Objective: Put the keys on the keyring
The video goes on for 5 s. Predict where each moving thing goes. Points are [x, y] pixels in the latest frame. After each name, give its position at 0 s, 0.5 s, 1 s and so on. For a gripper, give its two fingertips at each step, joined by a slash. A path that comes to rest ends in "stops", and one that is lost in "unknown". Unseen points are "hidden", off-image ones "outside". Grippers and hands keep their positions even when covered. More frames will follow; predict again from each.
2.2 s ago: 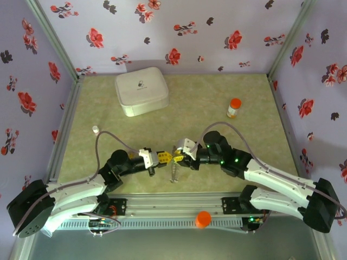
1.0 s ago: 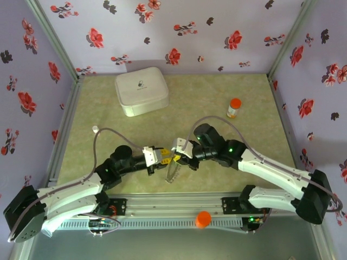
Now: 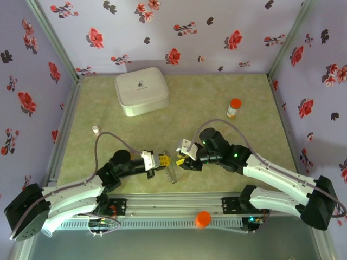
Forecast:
metal keyring disc with small rings: [170, 167] [171, 168] [174, 170] [173, 170] [172, 169] [172, 169] [176, 169] [177, 170] [174, 170] [176, 169] [172, 170]
key with green tag: hidden hidden [173, 159] [175, 162] [176, 165] [177, 167] hidden hidden hidden hidden [176, 166]
robot's right gripper: [178, 162]/[179, 157] [176, 163]/[176, 159] [177, 163]/[177, 162] [177, 163]/[177, 163] [179, 164]/[180, 159] [175, 163]/[176, 161] [177, 164]/[177, 163] [176, 164]/[176, 164] [176, 164]/[176, 164] [179, 163]/[179, 158] [176, 164]/[177, 160]

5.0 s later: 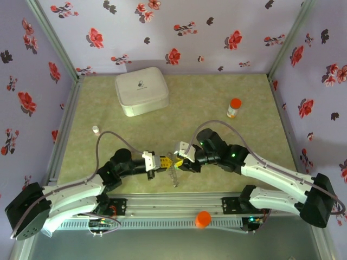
metal keyring disc with small rings: [172, 170] [171, 170] [172, 171] [173, 171] [173, 168] [173, 168] [173, 168] [172, 168] [169, 165] [162, 159] [156, 152]
key with green tag: [176, 166] [175, 167] [175, 166] hidden [177, 160] [177, 160] [177, 160] [179, 159] [179, 160] hidden hidden
robot's left gripper: [173, 163]/[173, 163] [173, 163]/[173, 163] [173, 164]/[173, 164] [173, 163]/[173, 163] [173, 160]/[173, 160] [173, 160]/[173, 160] [173, 160]/[173, 160] [173, 161]/[173, 161] [167, 150]/[171, 162] [131, 131]/[144, 138] [116, 131]/[131, 133]
robot's right gripper: [176, 164]/[177, 160] [177, 164]/[177, 164] [176, 164]/[176, 163] [178, 168]/[179, 161] [174, 165]/[175, 160] [175, 163]/[175, 162] [176, 163]/[176, 163] [176, 160]/[176, 160] [179, 159]/[179, 159] [169, 153]/[169, 153] [165, 142]/[165, 142]

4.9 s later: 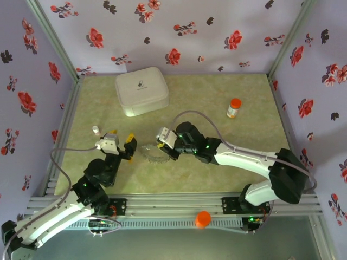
metal keyring disc with small rings: [156, 153] [164, 158] [170, 159] [170, 159] [170, 159] [169, 159] [169, 159] [171, 160] [174, 162] stops
robot's left gripper: [117, 131]/[132, 133] [116, 132]/[132, 133] [116, 132]/[131, 133] [118, 132]/[133, 132] [124, 138]/[138, 138] stops
robot's right gripper: [160, 145]/[160, 144] [182, 150]/[182, 149] [193, 155]/[194, 152] [187, 150]/[191, 145] [186, 159]/[190, 160] [179, 169]/[183, 170] [178, 170]/[179, 171] [179, 170]/[179, 170] [188, 170]/[188, 170] [187, 173]/[189, 173] [186, 174]/[190, 174]

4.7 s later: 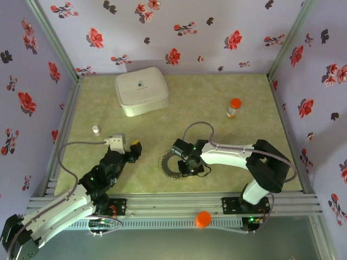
metal keyring disc with small rings: [175, 164] [176, 164] [176, 164] [173, 165] [176, 165] [176, 166] [175, 167] [171, 161] [170, 159] [168, 160] [167, 161]
robot's left gripper: [124, 140]/[137, 140] [123, 140]/[137, 140] [124, 140]/[137, 140] [124, 140]/[137, 141] [124, 140]/[138, 141] [123, 138]/[138, 139] [123, 138]/[137, 139] [130, 137]/[143, 141] [141, 137]/[152, 143] [136, 134]/[148, 138] [136, 133]/[148, 138]
robot's right gripper: [186, 174]/[188, 174] [188, 173]/[193, 174] [186, 174]/[190, 175] [187, 174]/[187, 174] [190, 171]/[191, 171] [189, 174]/[189, 174] [188, 176]/[189, 176] [185, 169]/[186, 169] [184, 164]/[184, 163] [182, 167]/[182, 167] [180, 169]/[182, 168]

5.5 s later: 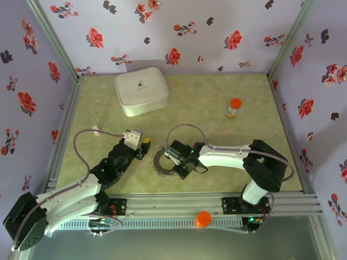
metal keyring disc with small rings: [166, 161] [165, 156] [172, 149] [173, 157] [168, 159] [164, 159] [163, 158] [164, 158] [166, 160] stops
key with green tag: hidden hidden [171, 139] hidden hidden hidden hidden [163, 145] [159, 147] hidden [164, 148]
robot's left gripper: [136, 133]/[147, 138] [135, 129]/[146, 134] [145, 128]/[153, 135] [157, 141]/[161, 147] [164, 149]/[166, 155] [166, 152]/[166, 154] [165, 152]/[165, 152] [166, 154]/[166, 154] [166, 155]/[166, 155] [166, 152]/[167, 156] [165, 154]/[166, 159]
robot's right gripper: [180, 170]/[181, 170] [179, 159]/[179, 159] [172, 139]/[172, 139] [170, 146]/[170, 146] [169, 150]/[169, 149] [167, 153]/[167, 153] [172, 156]/[173, 149] [172, 159]/[172, 154] [170, 157]/[170, 154] [169, 155]/[169, 155] [169, 158]/[169, 158]

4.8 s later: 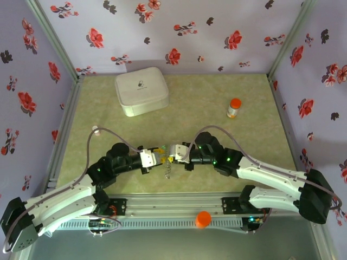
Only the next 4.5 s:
metal keyring disc with small rings: [168, 162] [167, 164] [169, 168] [167, 162] [148, 149] [130, 140] [115, 138] [116, 138] [117, 137] [119, 140]
key with yellow tag: [131, 157] [131, 157] [131, 157] [131, 157] [131, 157] [131, 157] [131, 157] hidden [142, 158] [157, 166]
robot's left gripper: [165, 153]/[166, 157] [167, 158]/[167, 160] [167, 158]/[167, 159] [163, 152]/[163, 152] [148, 135]/[148, 135] [118, 130]/[118, 130] [109, 130]/[109, 130] [109, 130]/[109, 130] [110, 130]/[110, 130] [114, 131]/[114, 131]
robot's right gripper: [169, 157]/[169, 157] [169, 159]/[169, 159] [169, 159]/[169, 159] [173, 155]/[176, 145] [172, 146]/[177, 139] [144, 161]/[149, 153] [130, 158]/[135, 150] [128, 155]/[132, 149] [147, 162]/[149, 159] [166, 171]/[171, 164]

